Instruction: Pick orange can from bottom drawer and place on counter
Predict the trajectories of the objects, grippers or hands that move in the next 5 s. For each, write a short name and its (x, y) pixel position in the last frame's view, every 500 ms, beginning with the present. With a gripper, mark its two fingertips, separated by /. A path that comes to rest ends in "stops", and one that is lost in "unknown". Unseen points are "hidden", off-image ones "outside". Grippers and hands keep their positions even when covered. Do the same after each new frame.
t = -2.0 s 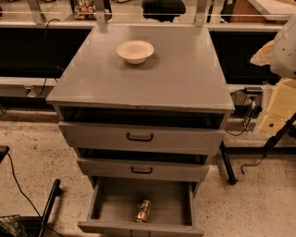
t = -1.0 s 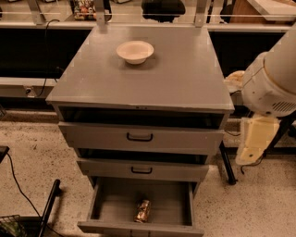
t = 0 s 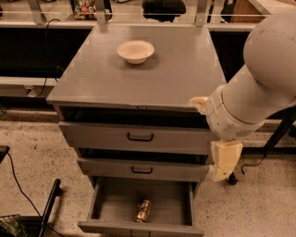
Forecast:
robot gripper with yellow fingers: (188, 103)/(217, 180) (188, 103)/(220, 180) (166, 125)/(205, 193) (144, 155)/(198, 210) (138, 162)/(196, 211) (131, 173)/(188, 211) (123, 184)/(181, 212) (130, 183)/(182, 212) (132, 189)/(179, 213) (131, 188)/(177, 209) (129, 189)/(174, 208)

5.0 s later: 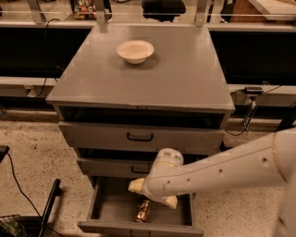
robot gripper with yellow fingers: (129, 189)/(174, 208) (121, 194)/(164, 207) (120, 195)/(162, 207) (121, 196)/(162, 207) (124, 200)/(164, 209) (126, 202)/(165, 211) (128, 202)/(166, 211) (130, 205)/(161, 212) (133, 208)/(156, 213) (135, 209)/(152, 213) (135, 204)/(147, 209)

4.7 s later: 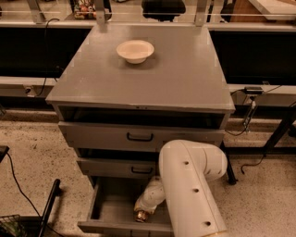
orange can: (143, 210) (142, 203) (141, 200) (147, 200) (166, 196) (186, 188) (206, 177) (207, 171) (209, 155) (211, 123) (213, 92)
robot gripper with yellow fingers: (135, 209)/(152, 213) (134, 201)/(145, 207) (133, 198)/(140, 203) (138, 198)/(143, 203) (156, 193)/(161, 199) (175, 185)/(181, 191) (194, 173)/(201, 179) (195, 167)/(202, 173) (198, 150)/(205, 158) (201, 117)/(208, 127) (203, 84)/(210, 97)

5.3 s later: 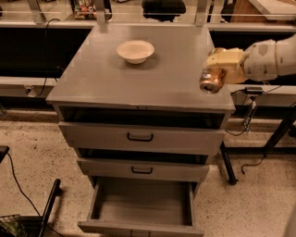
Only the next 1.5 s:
orange can: (215, 71) (207, 61) (202, 62) (197, 68)
robot gripper with yellow fingers: (205, 62)/(212, 76) (198, 51)/(209, 70) (192, 52)/(205, 71) (186, 59)/(200, 77)

